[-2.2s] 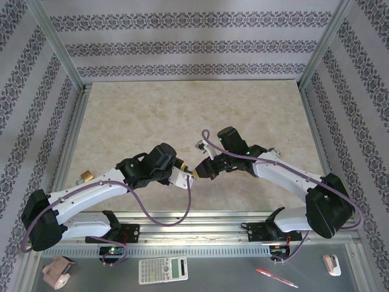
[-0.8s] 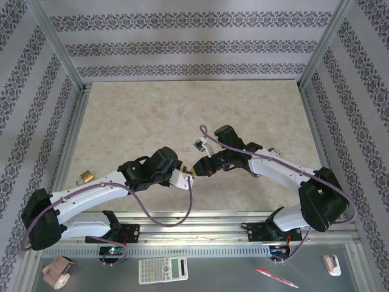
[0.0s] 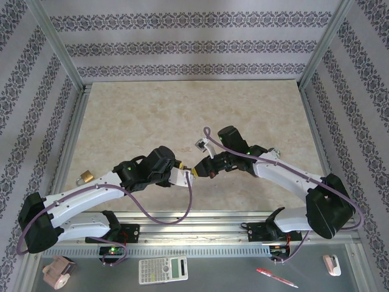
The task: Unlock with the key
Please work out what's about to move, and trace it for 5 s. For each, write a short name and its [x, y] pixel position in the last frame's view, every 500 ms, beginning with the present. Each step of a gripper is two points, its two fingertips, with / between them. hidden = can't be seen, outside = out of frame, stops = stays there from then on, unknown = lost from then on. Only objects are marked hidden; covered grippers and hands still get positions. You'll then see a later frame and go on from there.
small black padlock: [185, 169] [186, 170] [188, 173] [191, 175] [195, 172] hidden hidden hidden hidden [182, 164] [182, 164]
small silver key: [192, 170] [193, 171] [192, 171] [192, 169] [192, 166] hidden hidden hidden hidden [211, 141] [209, 141]
robot's left gripper: [181, 167]/[180, 172] [183, 170]/[182, 175] [182, 169]/[181, 174] [189, 174]/[187, 179] [192, 169]/[191, 174] [184, 168]/[185, 173] [177, 159]/[184, 175] [183, 135]/[199, 150] [211, 145]/[216, 157] [216, 143]/[218, 153] [215, 143]/[216, 149]
robot's right gripper: [192, 173]/[192, 173] [193, 176]/[193, 176] [191, 174]/[191, 174] [188, 168]/[188, 167] [190, 163]/[191, 163] [201, 159]/[201, 159] [212, 149]/[213, 149] [216, 135]/[217, 135] [214, 125]/[215, 125] [211, 129]/[211, 129] [208, 132]/[208, 132]

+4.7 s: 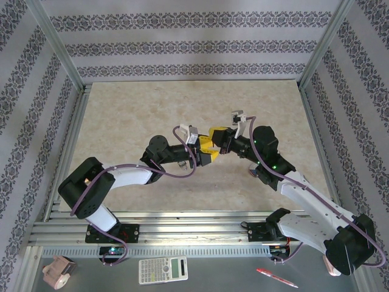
small silver key: [211, 141] [208, 141] [206, 143] [201, 148] [196, 159] [194, 165] hidden hidden hidden hidden [198, 167]
robot's left gripper: [216, 143]/[218, 152] [214, 144]/[215, 148] [212, 147]/[212, 147] [199, 153]/[199, 153] [179, 167]/[179, 167] [182, 171]/[182, 171] [185, 174]/[185, 174] [185, 174]/[185, 174] [185, 175]/[185, 175] [184, 174]/[184, 176] [161, 135]/[176, 153]
robot's right gripper: [209, 130]/[209, 130] [207, 133]/[207, 133] [207, 135]/[207, 135] [209, 150]/[215, 144] [197, 170]/[199, 161] [190, 173]/[191, 162] [189, 173]/[189, 163] [188, 172]/[188, 168] [188, 172]/[188, 169] [187, 171]/[187, 171] [199, 167]/[199, 167]

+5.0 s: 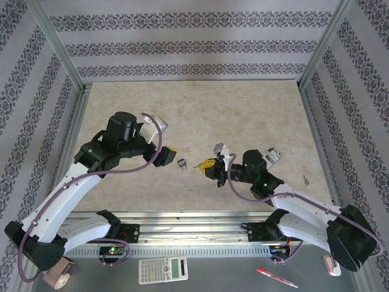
small silver key: [198, 167] [202, 163] [205, 159] [200, 140] [198, 128] [198, 127] [197, 129] [198, 131] [199, 137] [200, 142] [200, 143]
robot's left gripper: [160, 134]/[176, 151] [158, 157]/[177, 156] [182, 149]/[194, 143] [188, 144]/[194, 145] [187, 123]/[189, 129] [193, 120]/[195, 125] [196, 122]/[196, 123] [198, 123]/[198, 123] [198, 130]/[199, 130] [200, 135]/[200, 135] [200, 137]/[200, 137]
robot's right gripper: [199, 167]/[199, 166] [210, 162]/[210, 162] [208, 161]/[208, 161] [201, 142]/[201, 142] [200, 128]/[200, 127] [200, 128]/[200, 128] [198, 130]/[198, 130] [198, 135]/[201, 131] [202, 147]/[205, 139] [198, 151]/[200, 143] [198, 148]/[199, 143]

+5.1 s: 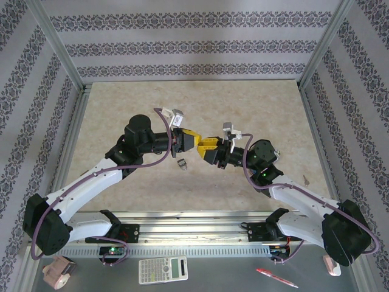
small silver key: [200, 144] [200, 144] [201, 146] [206, 154] [209, 162] [211, 163] stops
robot's left gripper: [201, 138]/[201, 138] [201, 138]/[201, 138] [183, 127]/[194, 133] [166, 154]/[183, 156] [176, 162]/[188, 163] [172, 164]/[183, 168] [163, 160]/[176, 165] [174, 170]/[188, 167] [178, 163]/[191, 161] [175, 157]/[189, 156] [175, 158]/[188, 158]
robot's right gripper: [198, 148]/[199, 144] [199, 145]/[199, 145] [200, 146]/[200, 146] [208, 156]/[208, 156] [210, 163]/[211, 163] [213, 164]/[213, 164] stops

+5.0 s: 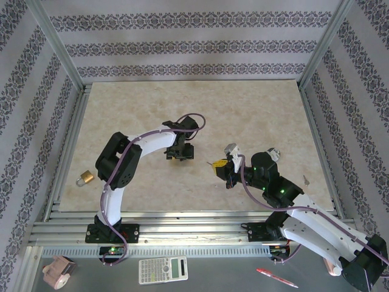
small black padlock: [182, 158] [182, 158] [182, 158] [182, 158] [182, 158] [180, 161] [177, 147] [172, 142] stops
small silver key: [211, 164] [210, 169] [208, 169] [207, 170] [207, 172] [205, 172] [193, 162] [183, 154] [180, 152] [177, 150] [178, 149]
robot's left gripper: [175, 158]/[188, 158] [178, 157]/[186, 157] [180, 156]/[185, 157] [177, 156]/[187, 158] [180, 157]/[186, 157] [178, 160]/[182, 159] [175, 146]/[178, 143] [171, 142]/[172, 138] stops
robot's right gripper: [213, 166]/[213, 166] [211, 170]/[211, 169] [210, 170]/[210, 170] [208, 171]/[208, 171] [209, 173]/[209, 172] [207, 172]/[207, 172] [195, 164]/[195, 163] [184, 155]/[184, 155] [181, 152]/[181, 152] stops

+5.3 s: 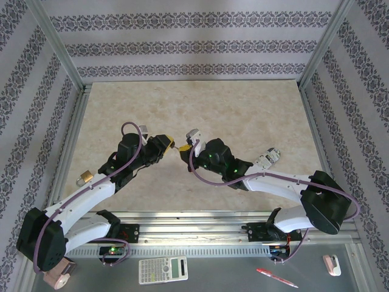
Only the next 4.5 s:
small black padlock: [171, 144] [170, 144] [170, 145] [168, 144] [168, 141] [170, 141] [173, 138] [178, 138] [181, 141] [184, 145]
robot's left gripper: [170, 143]/[172, 140] [170, 144]/[172, 140] [168, 145]/[170, 142] [166, 143]/[169, 140] [166, 140]/[169, 137] [168, 139]/[171, 136] [171, 137]/[174, 134] [175, 137]/[178, 134] [179, 138]/[182, 136] [179, 141]/[184, 140]

